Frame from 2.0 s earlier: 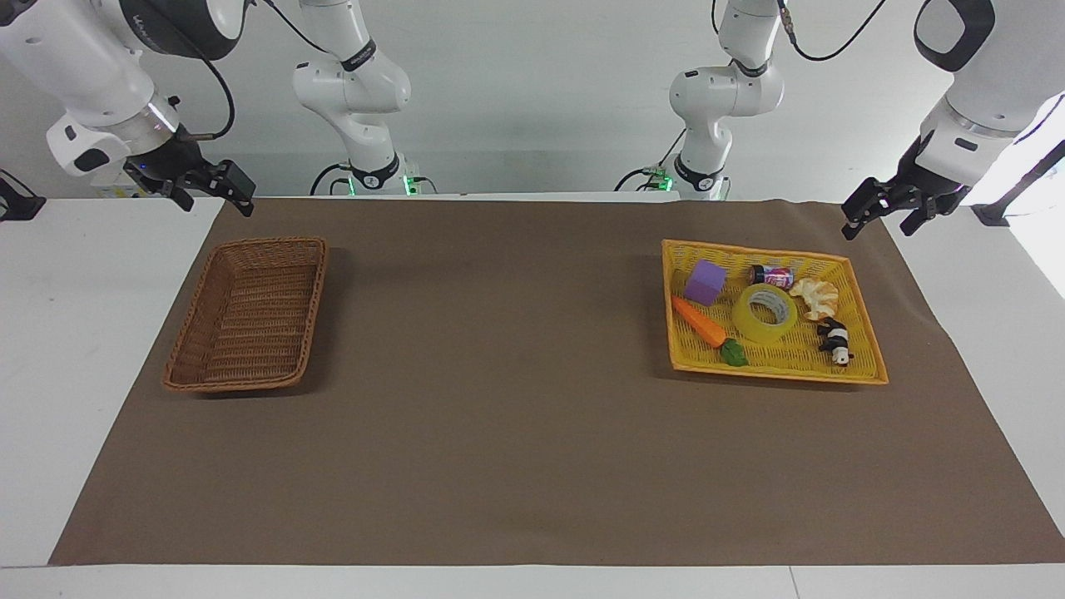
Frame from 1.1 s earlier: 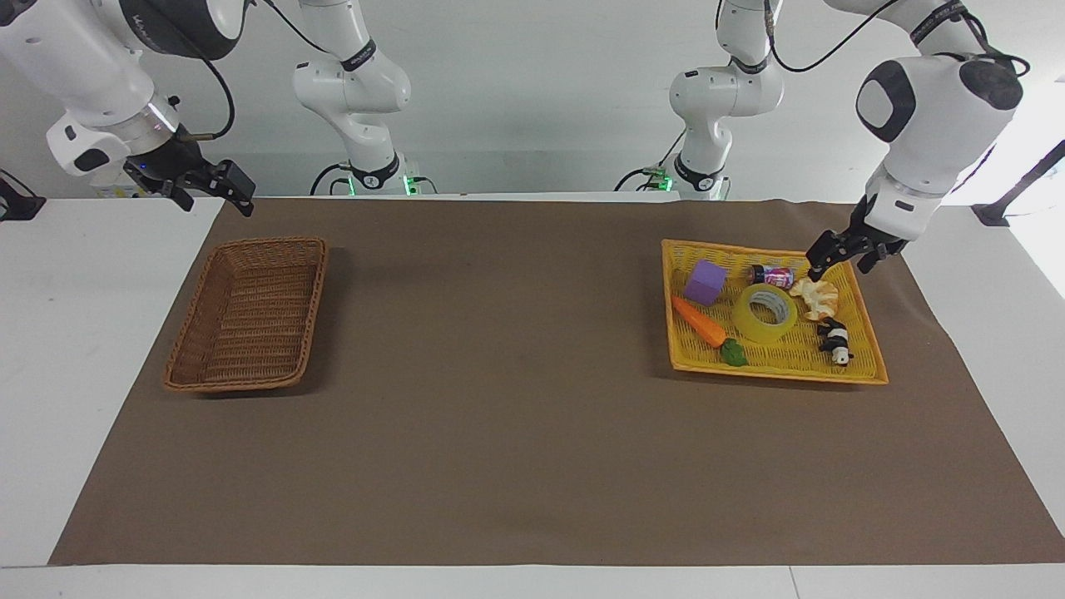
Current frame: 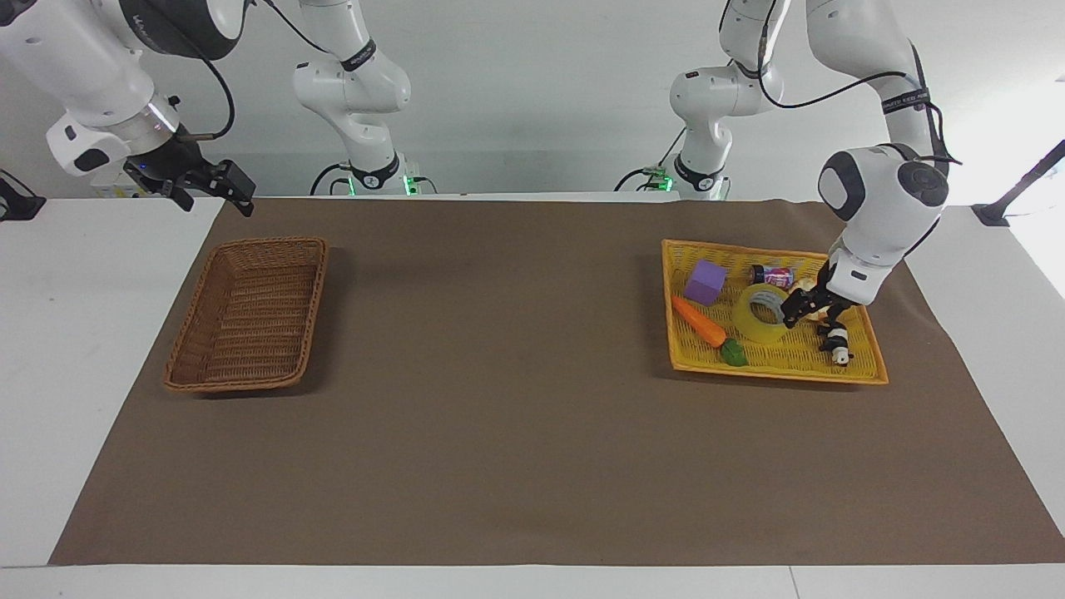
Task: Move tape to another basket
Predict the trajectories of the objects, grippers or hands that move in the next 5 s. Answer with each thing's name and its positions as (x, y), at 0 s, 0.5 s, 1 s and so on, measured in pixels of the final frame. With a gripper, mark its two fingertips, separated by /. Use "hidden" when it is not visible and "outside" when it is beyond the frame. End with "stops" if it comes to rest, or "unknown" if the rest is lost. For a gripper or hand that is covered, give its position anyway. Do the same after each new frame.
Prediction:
yellow tape roll: (766, 313) (766, 313) (766, 313) (765, 313) (761, 311) (761, 314) (715, 332) (653, 328) (601, 316) stops
robot's left gripper: (790, 326)/(831, 317) (778, 321)/(818, 315) (769, 312)/(808, 307) (762, 310)/(798, 306) (769, 312)/(781, 311) (785, 319)/(795, 318) (755, 339)/(766, 338) (665, 334)/(675, 334) (613, 326)/(623, 327) stops
robot's right gripper: (191, 206)/(247, 211) (191, 206)/(247, 211) (191, 206)/(247, 211) (191, 206)/(247, 211) (191, 206)/(247, 211) (191, 206)/(247, 211) (192, 205)/(248, 210) (205, 209)/(257, 204) (289, 245)/(319, 224) (376, 290)/(403, 260) (477, 308)/(508, 278)

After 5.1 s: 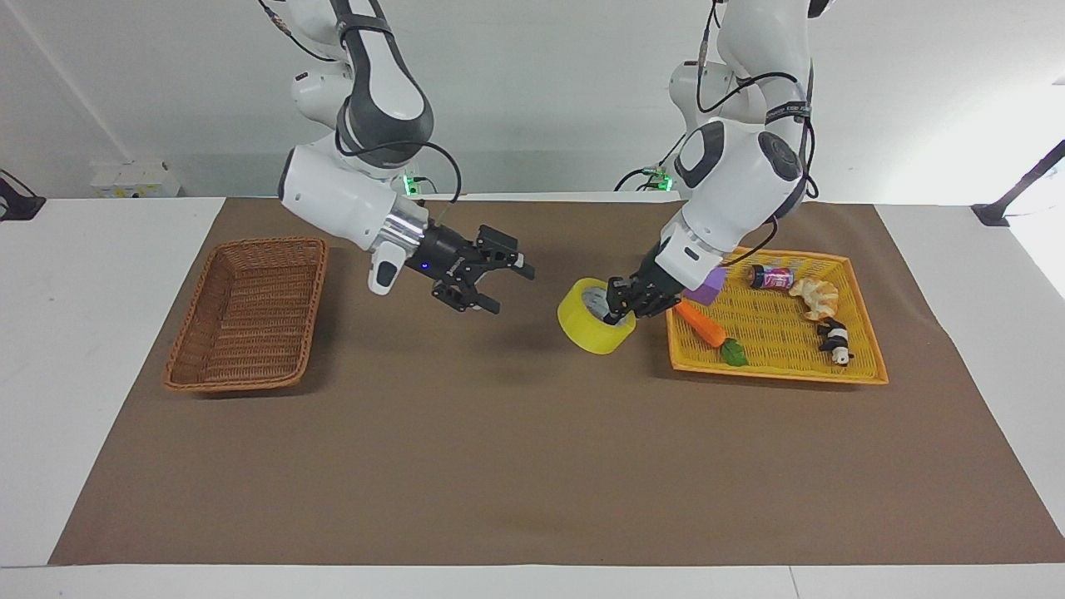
yellow tape roll: (597, 316) (597, 316) (597, 316) (597, 316) (598, 316) (600, 318) (597, 318) (526, 314) (373, 299) (276, 276) (268, 286)
robot's left gripper: (609, 325)/(619, 326) (610, 326)/(620, 327) (610, 326)/(620, 328) (610, 327)/(620, 328) (609, 327)/(619, 328) (611, 328)/(621, 328) (610, 307)/(646, 312) (758, 284)/(802, 282) (836, 267)/(887, 265) (843, 258)/(896, 257) (847, 253)/(901, 251)
robot's right gripper: (498, 308)/(530, 276) (531, 324)/(566, 291) (556, 327)/(593, 295) (561, 327)/(597, 295) (568, 325)/(598, 299) (574, 326)/(594, 309) (576, 325)/(596, 308) (521, 334)/(538, 316) (350, 311)/(360, 293) (236, 279)/(245, 266) (251, 296)/(260, 285)

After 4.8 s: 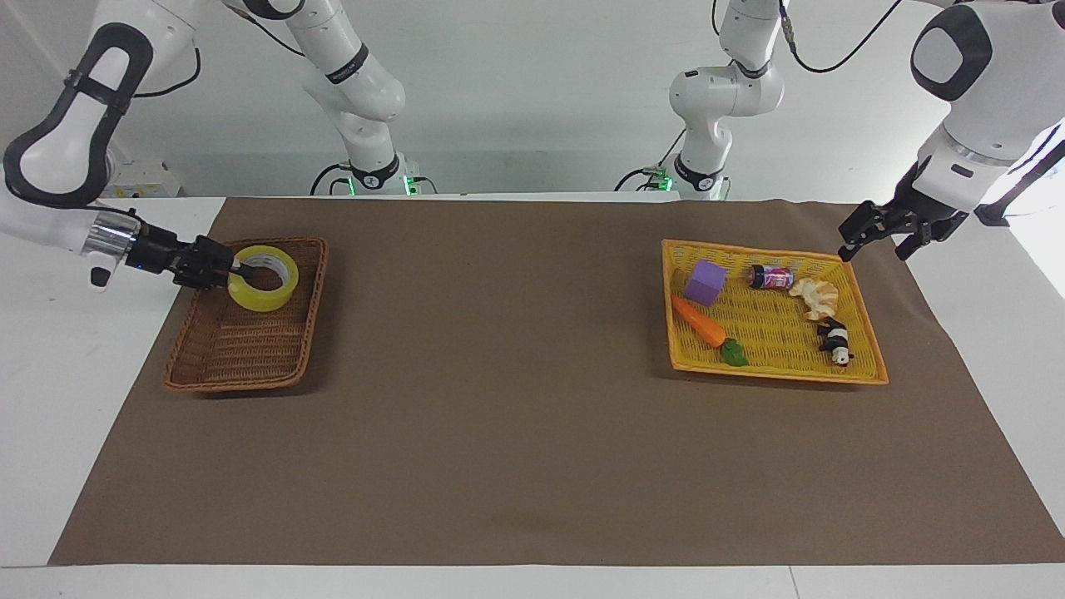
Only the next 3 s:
yellow tape roll: (263, 278) (273, 295) (272, 297) stops
robot's left gripper: (846, 257)/(899, 255) (848, 251)/(902, 248) (849, 248)/(904, 245) (850, 248)/(905, 244) (850, 248)/(905, 244) (851, 247)/(905, 244) (881, 245)/(933, 238)
robot's right gripper: (242, 285)/(252, 273) (255, 301)/(266, 291) (251, 305)/(271, 287) (220, 297)/(252, 275) (184, 263)/(236, 244) (190, 191)/(249, 187) (181, 196)/(241, 195)

